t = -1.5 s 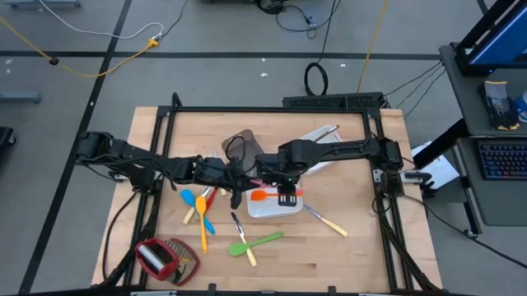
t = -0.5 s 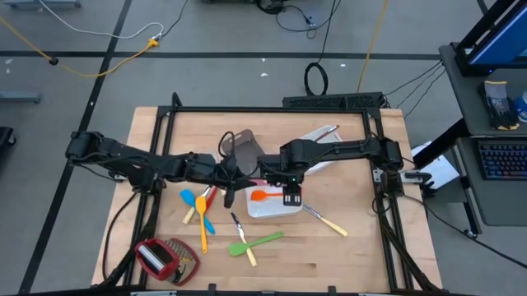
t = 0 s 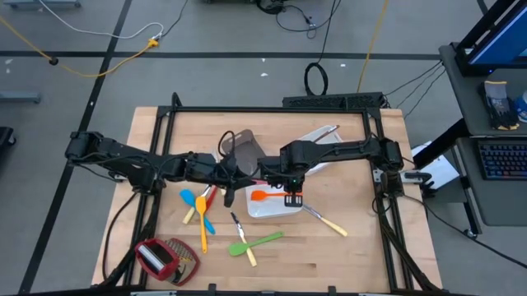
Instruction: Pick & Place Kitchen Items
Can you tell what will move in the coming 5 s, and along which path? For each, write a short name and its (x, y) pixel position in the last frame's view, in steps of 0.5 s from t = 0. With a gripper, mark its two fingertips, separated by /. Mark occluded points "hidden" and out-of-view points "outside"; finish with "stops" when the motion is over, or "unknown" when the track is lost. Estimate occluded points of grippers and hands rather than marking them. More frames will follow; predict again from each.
pink spatula: (275, 182) (275, 182) (275, 182) (275, 182) (275, 182) (276, 183) (277, 185) (278, 186) (279, 189) (280, 193) (286, 198)
robot's left gripper: (256, 182)/(256, 183) (255, 183)/(255, 184) (255, 184)/(255, 184) (255, 183)/(255, 185) (252, 173)/(253, 183) (247, 172)/(250, 182) (236, 155)/(239, 166) (225, 152)/(228, 164) stops
robot's right gripper: (295, 186)/(295, 184) (299, 187)/(299, 182) (299, 185)/(299, 184) (300, 185)/(300, 184) (304, 178)/(304, 177) (303, 177)/(303, 175) (301, 171)/(301, 169) (303, 176)/(302, 175) (310, 205)/(310, 204) (308, 207)/(309, 206) (317, 217)/(317, 216)

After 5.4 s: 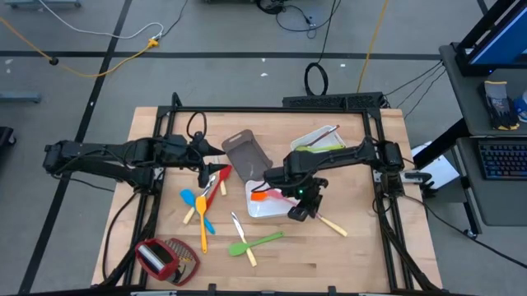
pink spatula: (291, 202) (291, 202) (284, 200) (282, 209) stops
robot's left gripper: (226, 152)/(228, 164) (226, 151)/(229, 163) (226, 151)/(229, 163) (226, 151)/(229, 163) (226, 152)/(228, 164) (225, 155)/(227, 166) (225, 172)/(228, 181) (218, 184)/(225, 191) (205, 201)/(215, 204) (198, 215)/(210, 215) (197, 228)/(209, 227)
robot's right gripper: (317, 216)/(317, 215) (315, 215)/(316, 214) (305, 216)/(307, 215) (301, 219)/(303, 216) (310, 217)/(311, 214) (315, 194)/(316, 193) (311, 160)/(311, 160) (307, 150)/(307, 150) (306, 156)/(306, 156) (309, 153)/(309, 153) (309, 153)/(309, 153)

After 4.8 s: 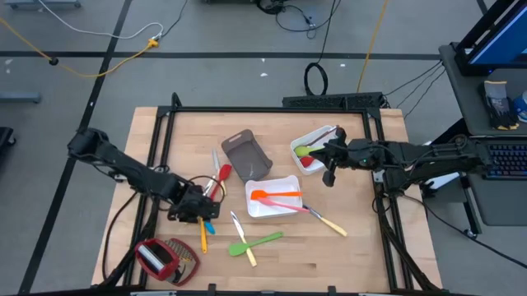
yellow spatula: (203, 223) (203, 223) (202, 223) (200, 224) (199, 223) (201, 220) (216, 204) (235, 177) (243, 155) (251, 150) (257, 149)
robot's left gripper: (198, 223)/(210, 222) (194, 231)/(206, 231) (192, 232)/(204, 233) (192, 234)/(199, 235) (195, 235)/(197, 235) (200, 230)/(201, 230) (222, 217)/(222, 217) (244, 188)/(244, 188) (252, 162)/(252, 162) (259, 159)/(259, 159) (265, 161)/(265, 161)
robot's right gripper: (309, 153)/(309, 153) (309, 153)/(309, 153) (308, 153)/(308, 153) (308, 152)/(308, 151) (308, 152)/(308, 152) (308, 152)/(308, 152) (308, 152)/(308, 152) (305, 160)/(305, 159) (281, 181)/(281, 178) (273, 172)/(271, 164) (271, 173)/(269, 166)

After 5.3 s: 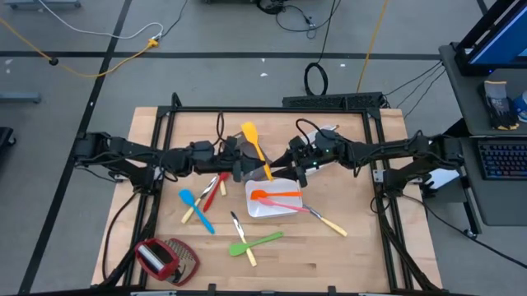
yellow spatula: (258, 150) (262, 152) (263, 152) (263, 153) (271, 152) (286, 149) (296, 161) (299, 180) (297, 200) (299, 208) (304, 209)
robot's left gripper: (265, 161)/(266, 161) (269, 163)/(269, 163) (269, 165)/(269, 165) (269, 164)/(269, 164) (269, 167)/(269, 168) (267, 174)/(267, 177) (264, 170)/(264, 174) (259, 162)/(259, 166) stops
robot's right gripper: (271, 173)/(270, 166) (266, 174)/(265, 167) (269, 175)/(268, 170) (269, 171)/(269, 171) (273, 169)/(273, 168) (293, 159)/(293, 158) (308, 168)/(308, 166) (310, 169)/(310, 168) (312, 186)/(311, 185) (321, 207)/(321, 206) (325, 213)/(325, 212)

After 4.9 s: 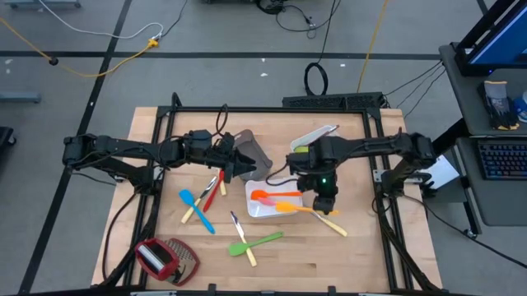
yellow spatula: (306, 210) (296, 201) (290, 206) (285, 210) stops
robot's left gripper: (256, 161)/(257, 167) (256, 159)/(257, 165) (256, 159)/(257, 165) (256, 159)/(257, 166) (256, 163)/(257, 170) (253, 176)/(253, 183) (232, 190)/(236, 196) (206, 200)/(215, 201) (197, 213)/(207, 211) (194, 220)/(204, 216) (194, 220)/(203, 216)
robot's right gripper: (326, 213)/(326, 212) (313, 210)/(314, 210) (304, 211)/(305, 211) (296, 211)/(298, 209) (303, 209)/(306, 206) (308, 177)/(310, 174) (308, 152)/(309, 151) (305, 149)/(306, 148) (305, 145)/(305, 144) (301, 145)/(301, 144) (310, 146)/(311, 145)

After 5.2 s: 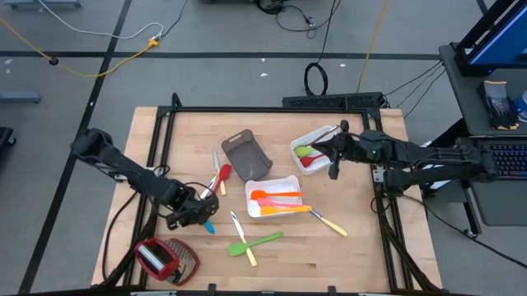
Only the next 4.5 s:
blue spatula: (197, 210) (197, 210) (198, 210) (199, 210) (198, 207) (204, 198) (218, 197) (233, 197) stops
robot's left gripper: (197, 222)/(206, 217) (200, 228)/(209, 224) (202, 228)/(211, 224) (203, 227)/(204, 226) (201, 220)/(202, 219) (210, 213)/(211, 212) (228, 201)/(228, 201) (235, 194)/(235, 194) (236, 198)/(238, 198) (232, 199)/(240, 202)
robot's right gripper: (312, 145)/(312, 145) (312, 145)/(312, 145) (311, 145)/(312, 145) (312, 146)/(312, 145) (312, 146)/(312, 145) (312, 146)/(312, 145) (311, 146)/(311, 146) (305, 153)/(305, 153) stops

